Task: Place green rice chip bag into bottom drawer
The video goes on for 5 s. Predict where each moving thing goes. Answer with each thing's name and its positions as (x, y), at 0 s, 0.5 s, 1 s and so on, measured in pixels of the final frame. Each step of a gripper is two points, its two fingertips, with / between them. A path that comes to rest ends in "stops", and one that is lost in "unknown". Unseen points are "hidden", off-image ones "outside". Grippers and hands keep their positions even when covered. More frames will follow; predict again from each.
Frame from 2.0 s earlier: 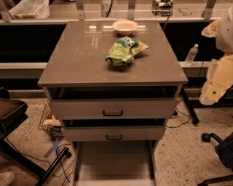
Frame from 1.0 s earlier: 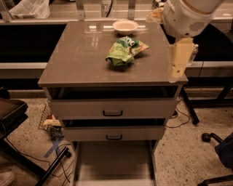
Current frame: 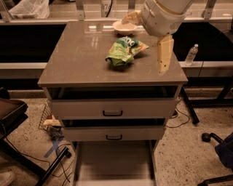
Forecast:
green rice chip bag: (125, 51) (125, 51) (125, 51) (125, 51) (125, 51) (125, 51) (122, 50) (121, 50) (124, 49) (133, 47) (150, 47)
robot gripper with tan fingers: (122, 22)/(161, 74) (114, 23)/(152, 71) (103, 23)/(141, 63) (102, 28)/(139, 60) (100, 32)/(137, 58) (102, 38)/(134, 56) (110, 45)/(130, 55) (111, 46)/(129, 54) (115, 44)/(132, 53) (124, 41)/(141, 51) (139, 37)/(157, 51)

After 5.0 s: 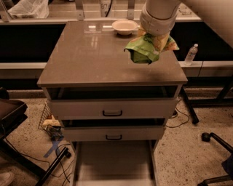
green rice chip bag: (150, 47) (160, 68) (165, 82) (167, 94) (173, 124) (164, 150) (153, 151) (149, 153) (142, 153) (130, 157) (122, 161)
robot gripper with tan fingers: (139, 37)/(157, 51) (151, 56)/(170, 75) (156, 69)/(175, 91) (159, 81)/(178, 103) (166, 113)/(181, 133) (159, 140)/(171, 160) (152, 142)/(159, 163) (148, 145)/(154, 165) (142, 145)/(146, 165) (130, 149)/(133, 166) (123, 152)/(124, 168)

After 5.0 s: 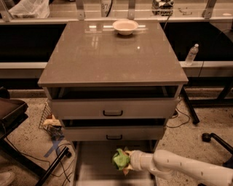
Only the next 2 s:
green rice chip bag: (122, 161) (119, 163) (118, 164) (115, 165) (108, 174)
robot gripper with tan fingers: (123, 152)/(124, 168) (121, 155)/(121, 170) (120, 155)/(119, 170) (120, 152)/(119, 173) (121, 145)/(118, 182)

